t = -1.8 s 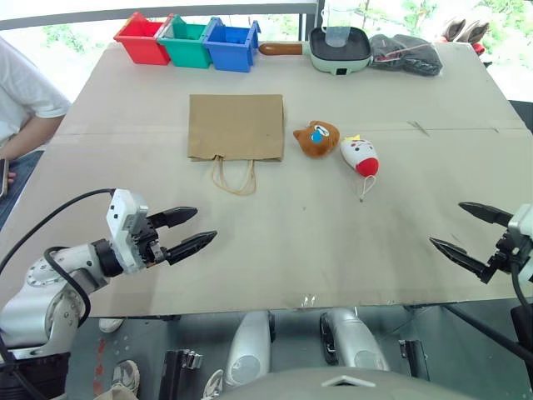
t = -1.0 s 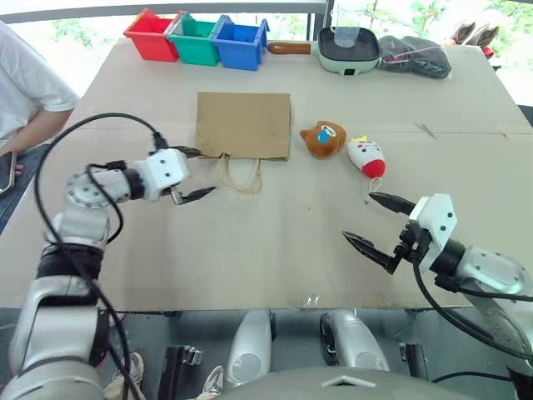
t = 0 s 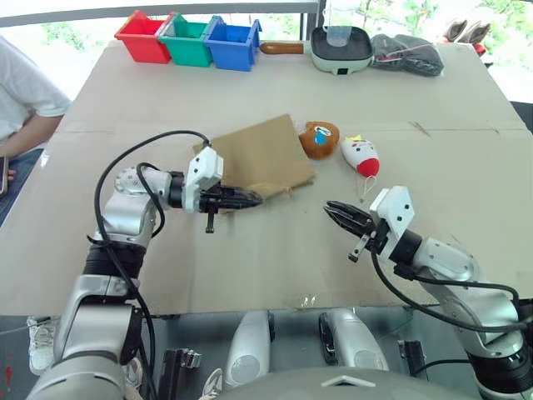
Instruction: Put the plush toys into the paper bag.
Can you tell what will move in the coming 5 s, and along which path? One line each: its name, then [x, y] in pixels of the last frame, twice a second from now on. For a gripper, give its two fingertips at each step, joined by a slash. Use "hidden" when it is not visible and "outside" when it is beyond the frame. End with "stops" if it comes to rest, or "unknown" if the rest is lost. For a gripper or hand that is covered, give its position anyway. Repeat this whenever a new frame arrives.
brown paper bag: [255, 162] [255, 165] [263, 174] [266, 178] [257, 175] [249, 174] [244, 172] [237, 160] [234, 156] [239, 161] [245, 166]
white and red plush toy: [360, 156] [359, 156] [358, 156] [358, 156] [358, 156] [355, 156] [354, 157] [356, 156] [365, 139] [385, 101] [356, 113]
left gripper: [261, 198]/[262, 201] [268, 192]/[269, 195] [277, 176]/[279, 179] [274, 154]/[277, 157] [268, 138]/[271, 140] [257, 131]/[261, 133] [240, 122]/[244, 125] [218, 105]/[221, 107] [213, 99]/[216, 101] [221, 104]/[225, 107] [233, 111]/[237, 114]
right gripper: [326, 202]/[323, 207] [323, 206]/[321, 211] [296, 192]/[294, 196] [263, 185]/[260, 190] [252, 179]/[247, 193] [241, 176]/[234, 193] [236, 174]/[227, 195] [268, 156]/[252, 186] [327, 123]/[309, 152] [371, 102]/[364, 115] [348, 116]/[347, 125]

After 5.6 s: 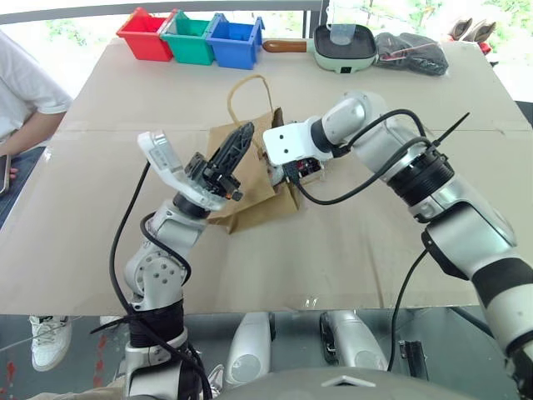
brown paper bag: [253, 173] [240, 165] [229, 171] [228, 174] [241, 173] [254, 171] [257, 173] [250, 173] [250, 169] [266, 164] [287, 172]
brown bear plush toy: hidden [320, 140] [315, 140] [321, 131] [351, 108] [294, 153] [272, 169] [255, 174] [255, 169] [269, 167] [289, 180]
white and red plush toy: [281, 168] [265, 160] [237, 151] [241, 155] [260, 157] [275, 153] [276, 155] [269, 160] [268, 155] [282, 143] [306, 150]
left gripper: [250, 122]/[253, 125] [205, 95]/[209, 98] [173, 104]/[179, 107] [176, 104]/[182, 106] [208, 95]/[214, 98] [233, 96]/[238, 99] [240, 106]/[245, 109] [220, 104]/[226, 107] [215, 95]/[221, 98] [219, 100]/[224, 103] [238, 140]/[245, 146]
right gripper: [266, 162]/[268, 173] [310, 105]/[302, 135] [323, 122]/[319, 144] [318, 130]/[318, 139] [359, 113]/[358, 122] [300, 152]/[298, 161] [279, 158]/[277, 172] [329, 154]/[319, 182] [319, 171]/[318, 174] [313, 103]/[310, 106] [319, 129]/[315, 140]

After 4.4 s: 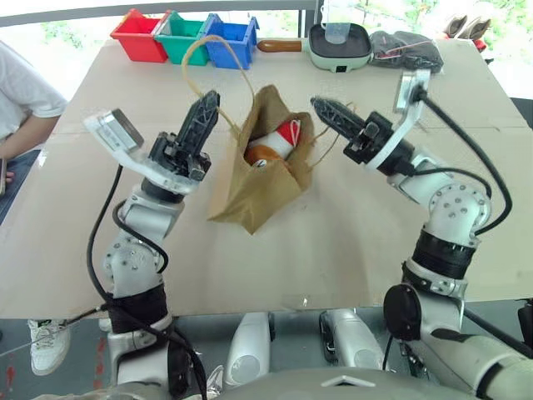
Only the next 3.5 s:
brown paper bag: [261, 162] [286, 173] [288, 172] [283, 167] [277, 162] [291, 167] [301, 172] [297, 171]
brown bear plush toy: [264, 163] [289, 180] [290, 178] [281, 171] [272, 165] hidden hidden hidden
white and red plush toy: [276, 141] [306, 151] [306, 148] [301, 144] [297, 140] hidden hidden hidden
left gripper: [213, 91]/[218, 94] [242, 136]/[246, 138] [222, 155]/[241, 175] [233, 161]/[259, 184] [242, 166]/[270, 181] [259, 165]/[272, 174] [272, 168]/[275, 173] [244, 152]/[248, 178]
right gripper: [313, 97]/[311, 101] [311, 124]/[310, 128] [350, 148]/[336, 185] [305, 172]/[299, 191] [265, 193]/[264, 197] [352, 189]/[338, 214] [422, 188]/[398, 230] [414, 189]/[393, 234]

